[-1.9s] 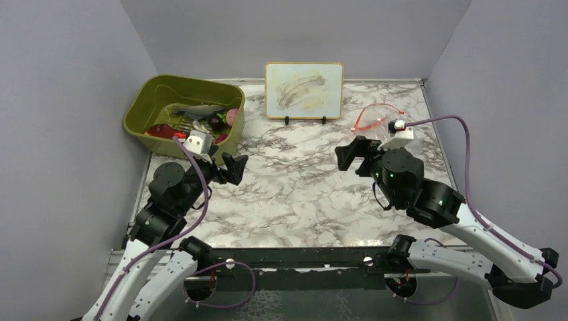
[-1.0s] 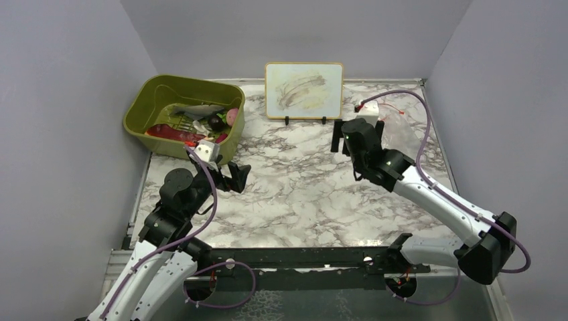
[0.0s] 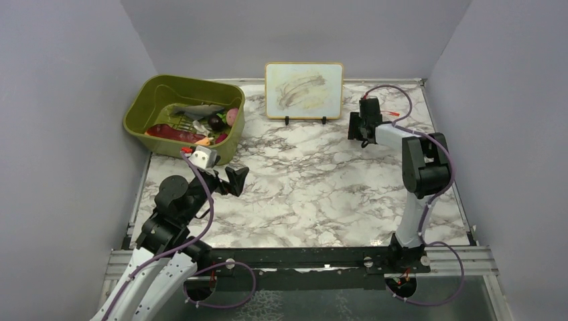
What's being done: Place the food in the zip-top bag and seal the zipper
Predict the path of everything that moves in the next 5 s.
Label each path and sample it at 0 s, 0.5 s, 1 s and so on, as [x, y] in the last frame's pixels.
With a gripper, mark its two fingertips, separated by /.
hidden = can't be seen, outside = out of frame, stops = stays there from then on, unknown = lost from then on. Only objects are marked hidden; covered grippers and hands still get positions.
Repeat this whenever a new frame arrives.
clear zip-top bag with orange zipper: [386, 130] [372, 137] [341, 144] [318, 148] [299, 158] [287, 167] [280, 163] [267, 143] [271, 146] [274, 156] [279, 153]
robot's left gripper: [223, 157]/[249, 168] [223, 157]/[249, 168] [232, 161]/[252, 168] [252, 163]/[265, 161] [264, 160]/[276, 157] [268, 164]/[275, 162] [273, 165]/[273, 165] [265, 143]/[265, 143] stops
robot's right gripper: [352, 136]/[366, 137] [353, 146]/[353, 146] [328, 158]/[328, 158] [315, 164]/[316, 163] [302, 180]/[302, 179] [294, 188]/[294, 186] [292, 186]/[293, 179] [299, 146]/[313, 138] [289, 149]/[299, 148] [285, 146]/[297, 146] [280, 143]/[294, 142]

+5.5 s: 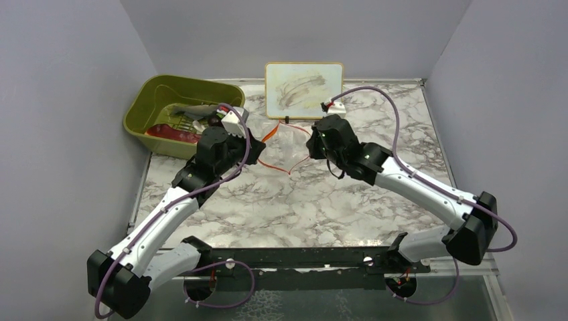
clear zip-top bag with orange zipper: [286, 148] [297, 151] [310, 154] [309, 162] [303, 165] [299, 163] stops
robot's left gripper: [265, 144]/[265, 144] [265, 143]/[275, 144] [245, 126]/[265, 128] [201, 118]/[228, 115] [195, 114]/[215, 111] [188, 110]/[208, 100] [200, 123]/[207, 106] [204, 122]/[207, 109] [203, 117]/[204, 111] [189, 106]/[189, 106] [192, 123]/[199, 106]
robot's right gripper: [308, 143]/[309, 143] [314, 146]/[315, 146] [328, 147]/[329, 147] [327, 157]/[328, 156] [323, 158]/[324, 157] [317, 156]/[318, 156] stops

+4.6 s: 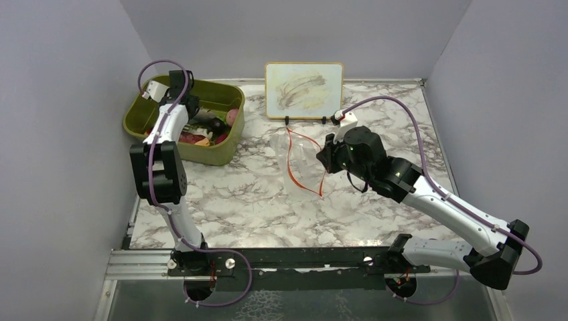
clear zip-top bag with orange zipper: [298, 162] [298, 163] [298, 163] [298, 163] [296, 164] [294, 164] [291, 161] [289, 156] [284, 160] stops
gray toy fish: [193, 114] [193, 114] [193, 114] [192, 113] [190, 110] [189, 99] [211, 76] [273, 77] [292, 93] [295, 116] [296, 124]
robot's left gripper: [188, 112]/[191, 105] [194, 123]/[200, 105] [199, 124]/[203, 111] [199, 121]/[201, 114] [192, 114]/[194, 107] [183, 108]/[187, 100] [211, 84]/[218, 79] [272, 88]/[279, 89] [290, 104]/[294, 109] [291, 123]/[295, 132] [291, 127]/[294, 137]
robot's right gripper: [318, 154]/[319, 154] [317, 155]/[318, 155] [317, 155]/[318, 155] [317, 155]/[318, 155] [315, 156]/[316, 156] [311, 158]/[312, 158] [307, 156]/[308, 156] [305, 148]/[306, 148] [299, 146]/[300, 146] stops

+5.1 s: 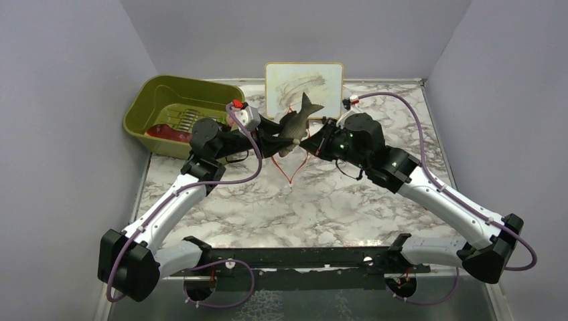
clear zip-top bag with orange zipper: [289, 160] [292, 162] [296, 163] [296, 164] [296, 165] [293, 161] [288, 156] [296, 158] [303, 160] [307, 160] [309, 160]
gray toy fish: [296, 125] [297, 145] [298, 166] [297, 173] [296, 174] [289, 171] [282, 168] [296, 172] [310, 176] [313, 176] [316, 175]
robot's left gripper: [291, 129]/[294, 138] [289, 128]/[295, 146] [287, 127]/[294, 145] [272, 121]/[283, 130] [280, 138]/[289, 145] [287, 146]/[287, 146] [289, 129]/[289, 129] [284, 126]/[290, 129] [259, 111]/[276, 116] [217, 103]/[238, 103] [201, 108]/[221, 106]
robot's right gripper: [302, 143]/[302, 143] [305, 143]/[306, 143] [305, 145]/[306, 145] [307, 145]/[308, 145] [307, 144]/[308, 145] [307, 149]/[308, 149] [311, 159]/[312, 159] [312, 154]/[313, 154] [317, 149]/[318, 149] [320, 147]/[321, 147] [321, 147]/[322, 147]

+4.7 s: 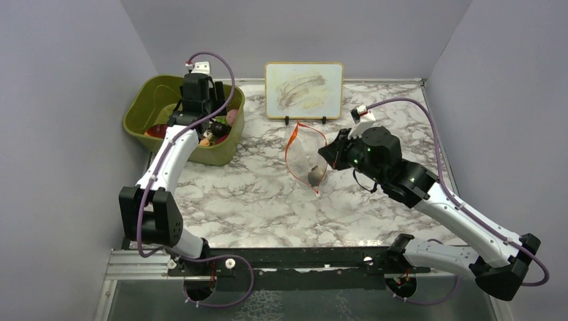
clear zip-top bag with orange zipper: [308, 160] [310, 160] [318, 163] [317, 163] [315, 163] [312, 162] [308, 160] [296, 159] [291, 160] stops
gray toy fish: [315, 176] [317, 175] [323, 178] [321, 178] [320, 178] [318, 178] [315, 177] [308, 177] [301, 177] stops
dark round toy fruit with green leaves: [218, 129] [218, 129] [218, 129] [218, 129] [216, 115] [211, 103] [214, 97] [244, 103] [263, 119] [270, 132] [270, 136]
pink toy onion: [233, 116] [233, 116] [232, 114] [230, 113] [224, 113] [220, 114] [219, 114] hidden hidden hidden hidden
robot's left gripper: [201, 106]/[221, 104] [204, 114]/[226, 112] [210, 124]/[230, 124] [214, 127]/[229, 126] [210, 113]/[226, 112] [205, 104]/[222, 103] [204, 94]/[221, 92] [246, 95]/[260, 95] [275, 107]/[286, 108] [277, 126]/[286, 125] [276, 129]/[286, 128]
robot's right gripper: [320, 149]/[321, 149] [323, 148]/[324, 148] [329, 151]/[330, 151] [326, 150]/[327, 150] [326, 149]/[327, 149] [324, 151]/[325, 151] [320, 151]/[320, 151] [304, 145]/[305, 146] [294, 143]/[295, 143] stops

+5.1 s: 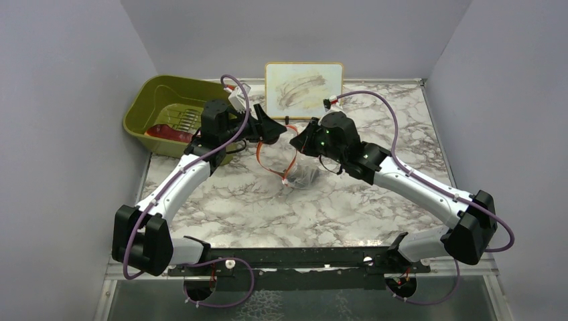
dark round toy fruit with green leaves: [270, 137] [306, 175] stops
pink toy onion: hidden hidden hidden hidden [219, 114] [219, 114] [219, 114] [219, 114] [219, 114] [215, 109] [208, 105]
robot's left gripper: [276, 128]/[286, 128] [275, 129]/[288, 130] [272, 123]/[286, 125] [240, 108]/[261, 110] [204, 100]/[226, 98] [203, 112]/[224, 109] [206, 112]/[228, 110] [210, 112]/[228, 110] [211, 112]/[227, 110] [206, 106]/[222, 104] [203, 107]/[220, 104]
robot's right gripper: [292, 141]/[292, 141] [292, 141]/[292, 141] [293, 141]/[294, 142] [304, 144]/[305, 144] [308, 145]/[309, 145] [309, 144]/[310, 144] [310, 145]/[311, 146] [310, 145]/[311, 145] [310, 145]/[311, 145] [311, 146]/[311, 146] [305, 146]/[306, 146]

